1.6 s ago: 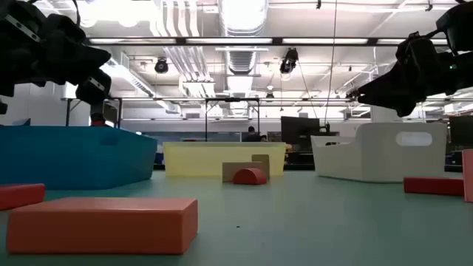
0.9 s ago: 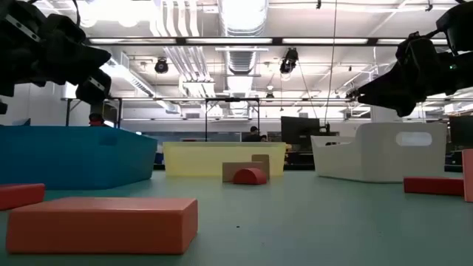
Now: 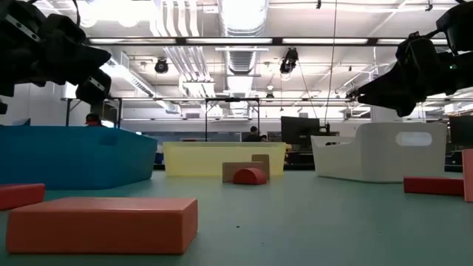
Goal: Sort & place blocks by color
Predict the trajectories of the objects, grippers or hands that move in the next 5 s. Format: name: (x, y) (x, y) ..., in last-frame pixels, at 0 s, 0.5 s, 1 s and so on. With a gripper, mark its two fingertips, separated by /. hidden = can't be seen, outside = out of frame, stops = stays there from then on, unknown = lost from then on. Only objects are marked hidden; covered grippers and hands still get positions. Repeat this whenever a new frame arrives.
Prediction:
robot's left gripper: (108, 67)/(108, 67) (108, 67)/(108, 67) (110, 68)/(110, 68) outside outside outside outside outside outside outside outside
robot's right gripper: (359, 109)/(359, 115) (359, 109)/(359, 115) (351, 88)/(353, 97) (353, 37)/(352, 53) (353, 41)/(353, 57) (341, 8)/(342, 25) (310, 3)/(315, 18) (283, 5)/(288, 17) (249, 3)/(253, 19) (237, 29)/(243, 45) (240, 95)/(242, 102)

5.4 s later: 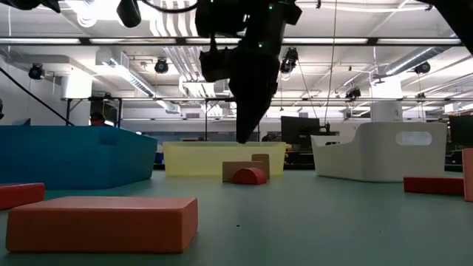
rectangular wooden block: (242, 172) (242, 172) (243, 172) (243, 171) (245, 151) (256, 81) (299, 59) (344, 95) (353, 134) hidden hidden
robot's right gripper: (240, 142)/(241, 144) (233, 160)/(235, 160) (233, 155)/(234, 155) (238, 176)/(238, 175) (239, 156)/(240, 156) (251, 82)/(254, 84) (298, 66)/(302, 68) (340, 105)/(344, 106) (348, 141)/(353, 141) (345, 156)/(349, 156) (343, 162)/(351, 162)

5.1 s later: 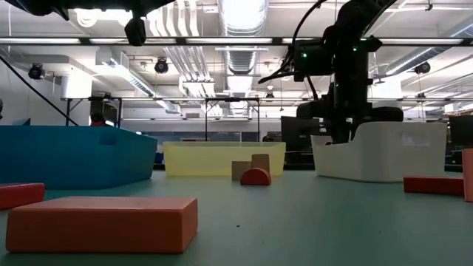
robot's left gripper: outside outside outside outside outside outside outside outside outside outside/(3, 205) outside
robot's right gripper: (342, 162)/(352, 162) (329, 129)/(341, 132) (308, 86)/(314, 90) (305, 34)/(306, 37) (320, 34)/(320, 36) (318, 38)/(318, 41) (315, 46)/(315, 48) (314, 47)/(314, 49) (315, 48)/(315, 50) (318, 53)/(318, 55) (318, 53)/(318, 55)

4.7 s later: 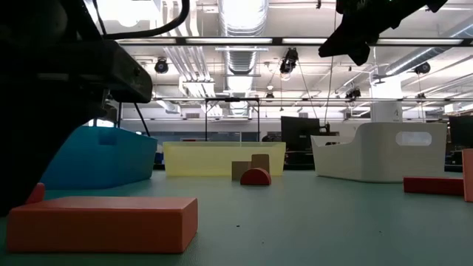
flat red block: (15, 197) (19, 197) hidden hidden hidden (61, 92) hidden hidden hidden hidden hidden
robot's left gripper: outside/(3, 206) outside outside outside (82, 52)/(67, 45) (67, 108)/(55, 106) (63, 144)/(52, 145) (74, 152)/(64, 152) (69, 169)/(59, 171) (76, 165)/(62, 170) (100, 135)/(88, 135)
robot's right gripper: (318, 53)/(318, 55) (318, 53)/(318, 55) (318, 53)/(318, 55) (317, 56)/(318, 58) (313, 51)/(314, 53) (311, 49)/(313, 52) (312, 50)/(313, 52) (312, 51)/(314, 53) (312, 51)/(314, 53) (312, 51)/(314, 53) (310, 47)/(312, 50)

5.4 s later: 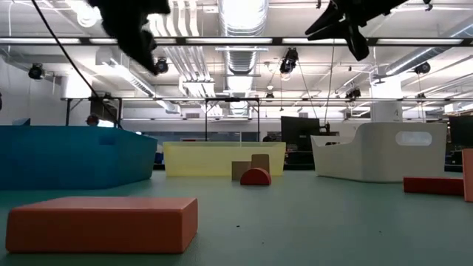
tall wooden block: (260, 167) (260, 167) (260, 167) (260, 167) (260, 167) (260, 167) (260, 167) (258, 163) (276, 134) (298, 98) (334, 89)
robot's left gripper: (155, 71)/(151, 63) (179, 34)/(183, 26) (170, 12)/(172, 1) stops
robot's right gripper: (303, 36)/(304, 38) (289, 44)/(291, 47) (292, 77)/(293, 78) (279, 107)/(279, 108) (267, 134)/(268, 137) (261, 152)/(263, 154) (257, 165)/(259, 165) (256, 163)/(256, 163) (271, 128)/(271, 128) (293, 83)/(293, 83) (336, 74)/(336, 74)

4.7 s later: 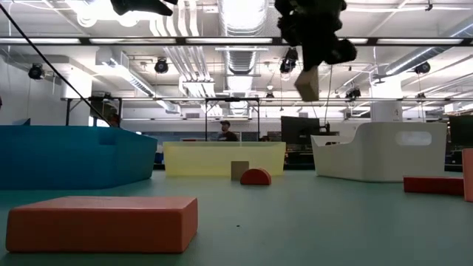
tall wooden block: (307, 84) (352, 92) (359, 118) (358, 138) hidden hidden hidden hidden hidden hidden hidden
robot's left gripper: (169, 13)/(174, 3) (169, 13)/(174, 3) (169, 13)/(174, 3) (169, 13)/(174, 3) (169, 13)/(174, 4) (169, 14)/(173, 4) (169, 14)/(174, 4) (169, 14)/(174, 4) (169, 14)/(174, 4) (174, 3)/outside outside
robot's right gripper: (309, 71)/(309, 71) (349, 83)/(350, 83) (357, 112)/(357, 112) (354, 138)/(354, 138) (363, 148)/(363, 148) (355, 149)/(357, 149) (347, 145)/(356, 145) (317, 115)/(324, 117) (294, 62)/(303, 69) (384, 2)/(377, 24) outside/(461, 17)

